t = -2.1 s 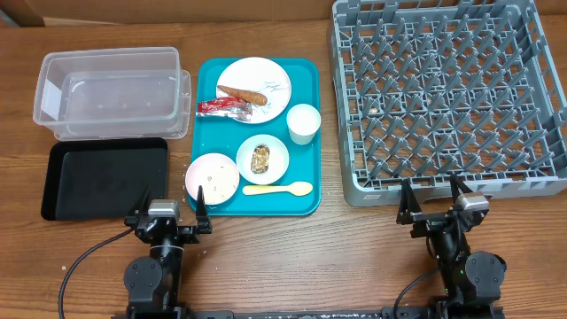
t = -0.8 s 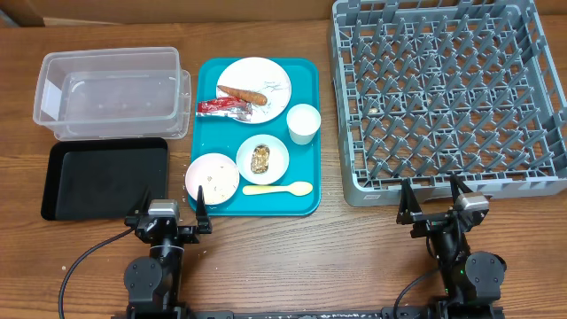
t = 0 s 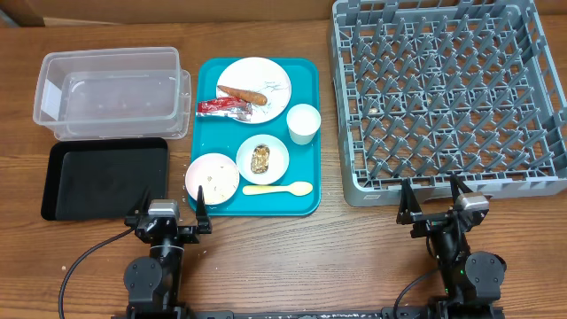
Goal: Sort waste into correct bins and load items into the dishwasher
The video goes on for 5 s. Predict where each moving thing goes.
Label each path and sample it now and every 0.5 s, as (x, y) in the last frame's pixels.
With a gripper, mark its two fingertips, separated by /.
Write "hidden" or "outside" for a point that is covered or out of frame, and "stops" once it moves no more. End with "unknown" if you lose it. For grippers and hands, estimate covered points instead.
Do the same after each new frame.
robot's left gripper: (151, 188)/(199, 187) (151, 188)/(199, 187) (150, 188)/(198, 187) (166, 178)/(215, 189) (157, 122)/(209, 135) (197, 64)/(243, 73) (235, 77)/(270, 82) (234, 106)/(260, 95) (240, 100)/(255, 91) (237, 104)/(254, 94) (233, 102)/(252, 90)
robot's right gripper: (406, 181)/(452, 175) (410, 179)/(457, 175) (416, 174)/(464, 170) (411, 177)/(459, 165) (433, 168)/(487, 154) (420, 131)/(469, 128) (407, 133)/(453, 132) (405, 136)/(450, 136) (399, 133)/(442, 136) stops

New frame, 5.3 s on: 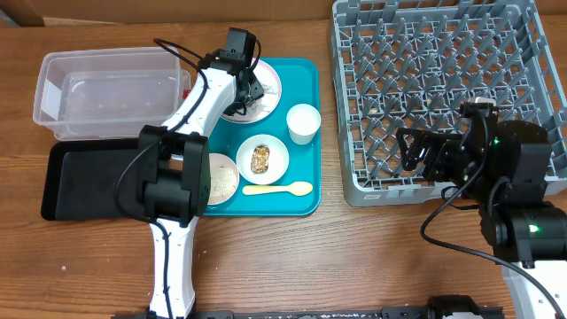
robot's left gripper: (235, 103)/(250, 94) (236, 102)/(246, 96) (233, 84)/(241, 81) (217, 70)/(227, 67) (190, 48)/(201, 45) (130, 105)/(142, 101) (98, 168)/(106, 161) (116, 185)/(122, 178) (117, 205)/(135, 181) (151, 100)/(184, 85) (217, 75)/(256, 65)

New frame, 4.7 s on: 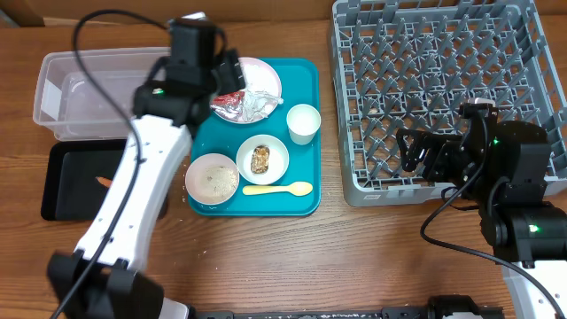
red foil wrapper: (218, 100) (218, 100) hidden hidden hidden hidden (117, 103) stops
crumpled white napkin: (257, 105) (257, 105) hidden (255, 105) (232, 100) (192, 93) (156, 88) stops
robot's left gripper: (196, 70)/(235, 60) (228, 86)/(266, 79) (237, 101)/(263, 97) (253, 100)/(253, 100) (245, 57)/(245, 57) (172, 58)/(172, 58) (132, 89)/(161, 75) (140, 61)/(173, 46) (234, 49)/(267, 55) (243, 76)/(261, 80) (252, 85)/(252, 85)

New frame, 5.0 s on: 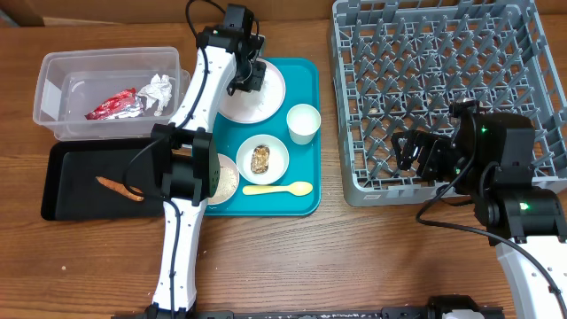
small white bowl: (262, 159) (262, 159) (262, 159) (262, 159) (262, 159) (262, 159) (262, 159) (262, 159) (262, 159) (252, 153) (211, 140)
brown food piece: (260, 159) (260, 159) (260, 159) (260, 159) (260, 159) (260, 159) hidden hidden hidden hidden (209, 143)
robot's left gripper: (252, 85)/(252, 85) (202, 49)/(202, 49) (127, 87)/(143, 81) (146, 91)/(177, 83) (184, 92)/(222, 92) (239, 142)/(270, 149) (270, 149)/(296, 161) (280, 167)/(297, 176) (284, 173)/(285, 173) (286, 157)/(286, 157) (228, 144)/(228, 144)

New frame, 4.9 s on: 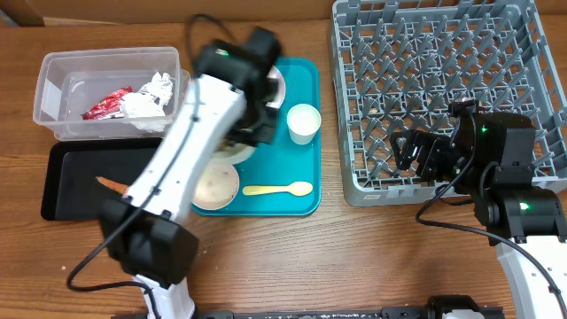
small white bowl: (231, 139) (131, 143) (130, 158) (113, 147) (115, 148) (118, 151) (120, 153) hidden hidden hidden hidden
brown food piece: (229, 141) (128, 150) hidden hidden hidden hidden (131, 181) stops
robot's left gripper: (252, 143)/(252, 143) (158, 131)/(158, 131) (144, 153)/(144, 153) (111, 140)/(111, 140) (117, 146)/(117, 145) (117, 145)/(117, 145) (112, 142)/(112, 142) (171, 98)/(171, 97) (288, 132)/(288, 132) (286, 151)/(287, 152) (282, 156)/(283, 156)

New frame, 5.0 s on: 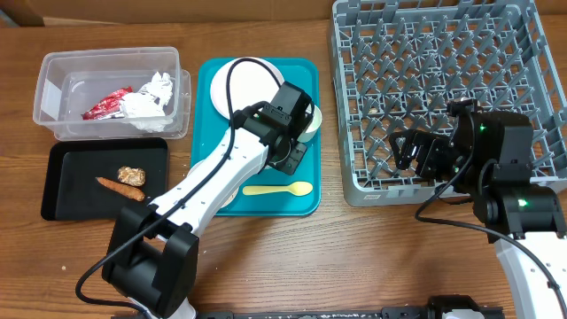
small white bowl: hidden (272, 157) (273, 159) (273, 159) (273, 159) (273, 159) (272, 161) (303, 118) (356, 46) (382, 10) (384, 14)
robot's left gripper: (282, 156)/(283, 156) (280, 155)/(283, 156) (276, 158)/(282, 159) (235, 123)/(264, 123) (208, 113)/(236, 107) (209, 111)/(237, 105) (208, 110)/(238, 104) (208, 110)/(238, 103) (202, 111)/(245, 101) stops
robot's right gripper: (391, 138)/(431, 143) (390, 138)/(430, 143) (390, 138)/(430, 143) (351, 127)/(388, 124) (298, 151)/(322, 155) (297, 160)/(310, 166) (295, 169)/(295, 170) (294, 150)/(294, 150) (388, 73)/(388, 73) (415, 29)/(415, 29) (409, 31)/(409, 31)

